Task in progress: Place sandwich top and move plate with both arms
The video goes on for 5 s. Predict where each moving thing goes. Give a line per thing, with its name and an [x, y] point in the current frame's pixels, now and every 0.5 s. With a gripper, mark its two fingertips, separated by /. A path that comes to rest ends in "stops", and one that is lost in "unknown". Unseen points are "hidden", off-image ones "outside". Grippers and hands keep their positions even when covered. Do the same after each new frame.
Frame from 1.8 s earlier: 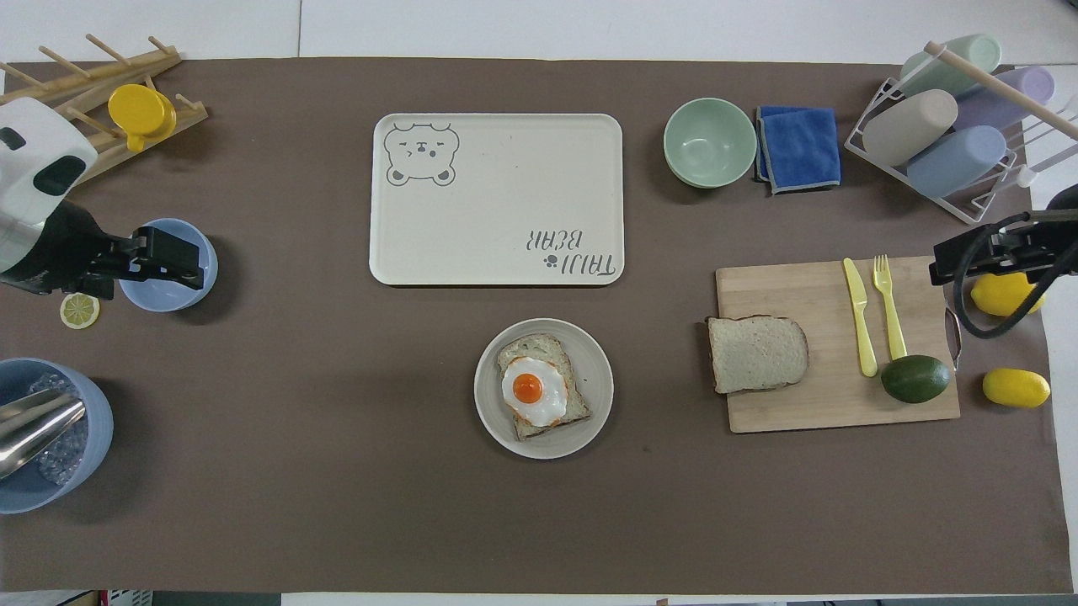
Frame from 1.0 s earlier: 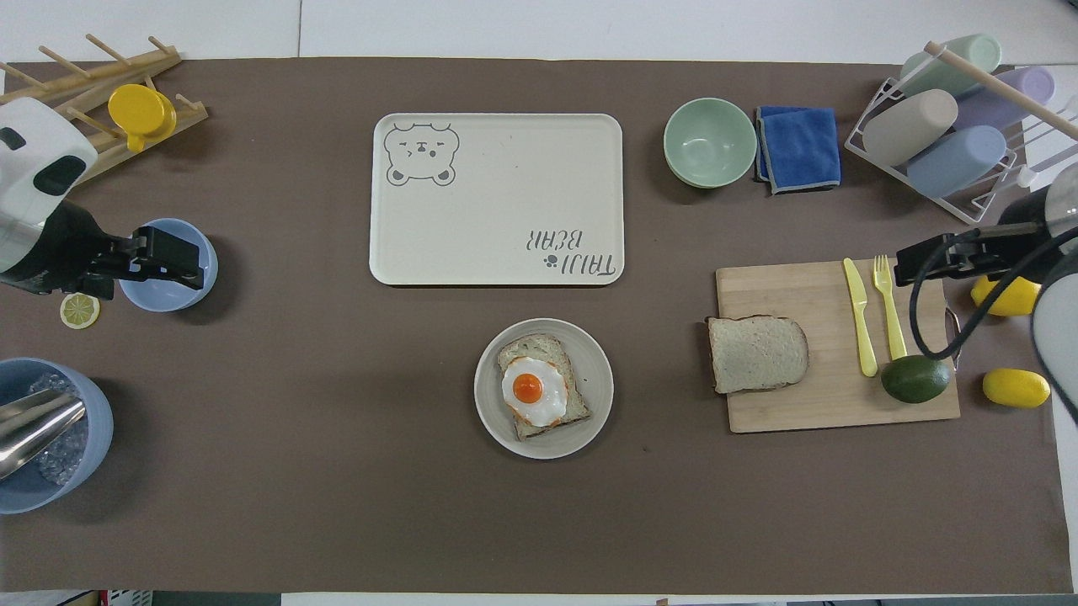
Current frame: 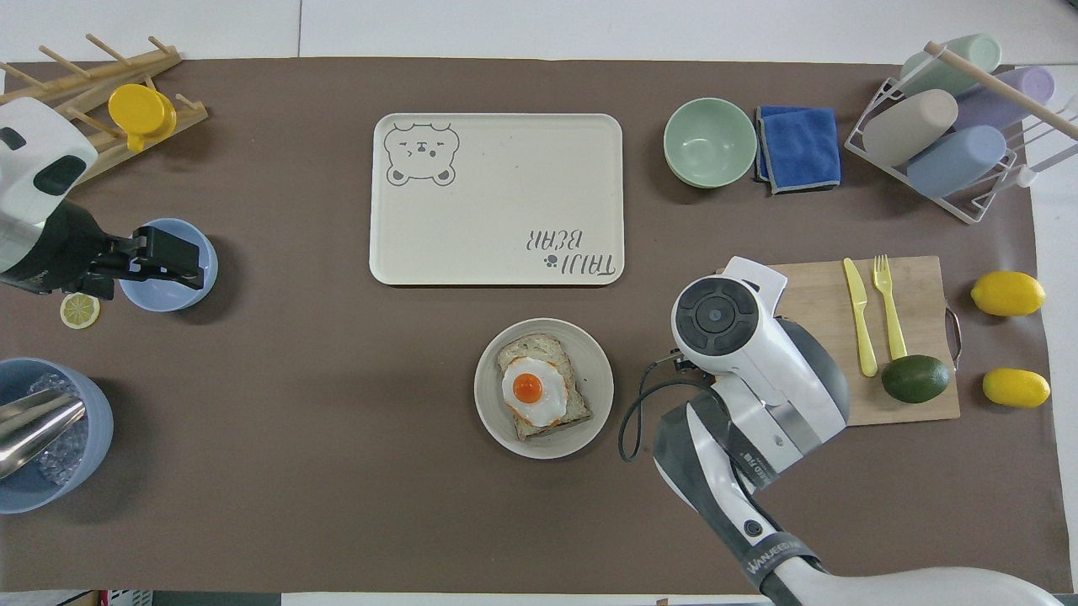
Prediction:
plain bread slice: hidden [758, 353] [758, 353] [758, 353] [696, 352] [592, 368] [537, 385] [534, 384] hidden [534, 384] [534, 384]
robot's left gripper: [194, 277]/[108, 288] [194, 277]/[108, 288] [194, 277]/[108, 288] [194, 277]/[108, 288] [194, 276]/[108, 288] [194, 276]/[108, 288] [194, 276]/[108, 288] [194, 276]/[108, 288] [194, 276]/[108, 288] [200, 278]/[114, 288] [300, 325]/[222, 334]
robot's right gripper: [760, 340]/[700, 359] [760, 342]/[700, 359] [757, 345]/[700, 360] [743, 351]/[712, 361] [714, 356]/[708, 358] [568, 374]/[562, 377] [514, 398]/[509, 400] [504, 395]/[488, 401] [576, 330]/[509, 343] [884, 292]/[793, 294] [923, 287]/[838, 287]

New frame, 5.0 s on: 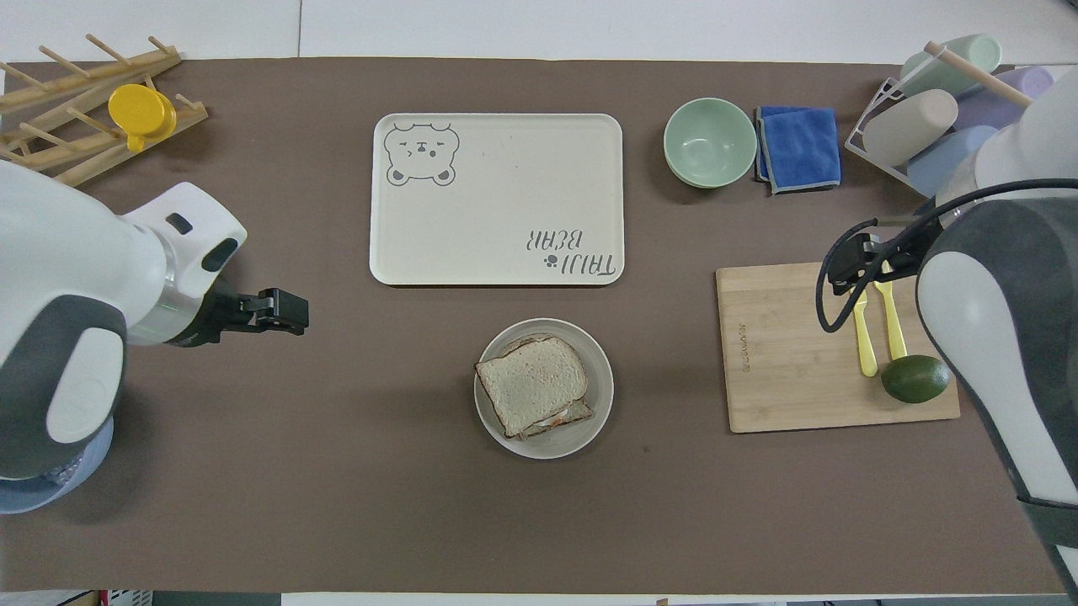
plain bread slice: [534, 384] [534, 384] [534, 384] [534, 384] [534, 384] [537, 381] [539, 380] [542, 382] [542, 382] [529, 363] [512, 316]
round white plate: [542, 389] [542, 389] [542, 389] [542, 389] [542, 389] [542, 389] [542, 390] [545, 396] [543, 397] [529, 379] [511, 334]
bread slice with egg topping: [542, 387] [542, 387] [542, 387] [542, 387] [542, 387] [543, 387] [544, 389] [543, 394] [542, 396] [528, 377] [512, 332]
fried egg: [534, 391] [534, 391] [534, 391] [534, 391] [534, 391] [536, 391] [537, 392] [540, 396] [538, 397] [524, 379] [508, 334]
robot's left gripper: [295, 322]/[217, 330] [425, 385]/[360, 391] [475, 402]/[415, 409] [481, 408]/[427, 417] [486, 408]/[440, 416] [492, 406]/[447, 413] [493, 410]/[470, 413] [487, 405]/[483, 405] [485, 403]/[482, 403] [471, 391]/[468, 391] [446, 342]/[443, 343]
robot's right gripper: [924, 286]/[839, 286] [946, 296]/[859, 300] [974, 286]/[885, 290] [998, 288]/[909, 289] [996, 290]/[906, 291] [1011, 289]/[921, 290] [1013, 288]/[923, 290] [1010, 288]/[920, 290] stops

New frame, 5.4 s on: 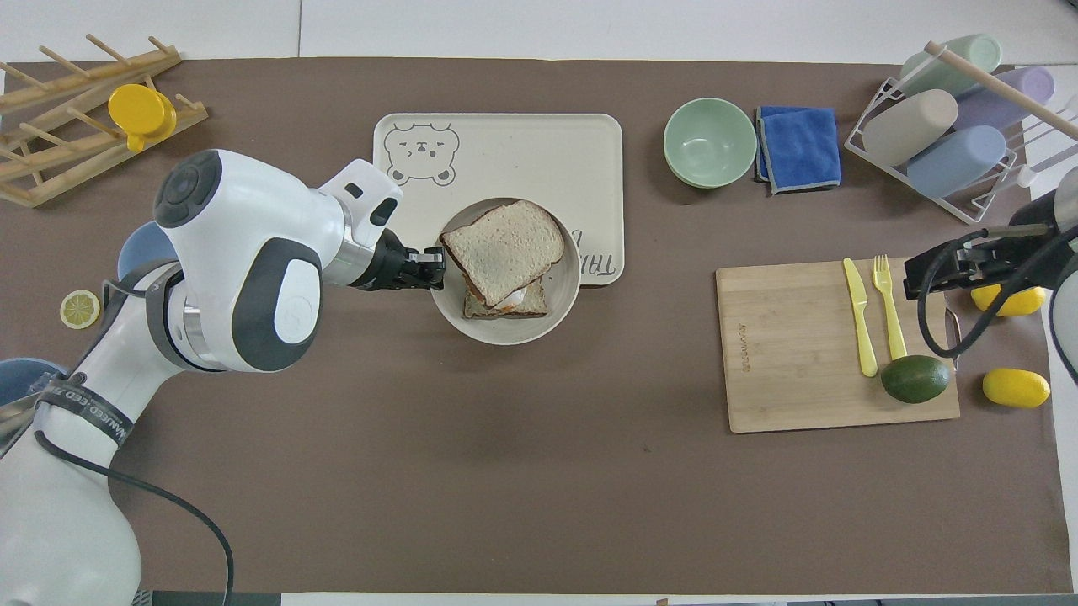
plain bread slice: [504, 251] [501, 197] [486, 182] [481, 181] stops
round white plate: [505, 271] [501, 218] [488, 202] stops
bread slice with egg topping: [507, 271] [502, 219] [488, 203] stops
fried egg: [504, 271] [499, 218] [484, 202] stops
robot's left gripper: [438, 278]/[435, 278] [436, 226]/[433, 227] [426, 209]/[423, 210] [423, 212]/[421, 212] [414, 200]/[378, 211] [331, 188]/[274, 204] [223, 226]/[141, 234] [223, 304]/[141, 311] [196, 303]/[110, 312] [196, 305]/[109, 312] [188, 303]/[101, 311]

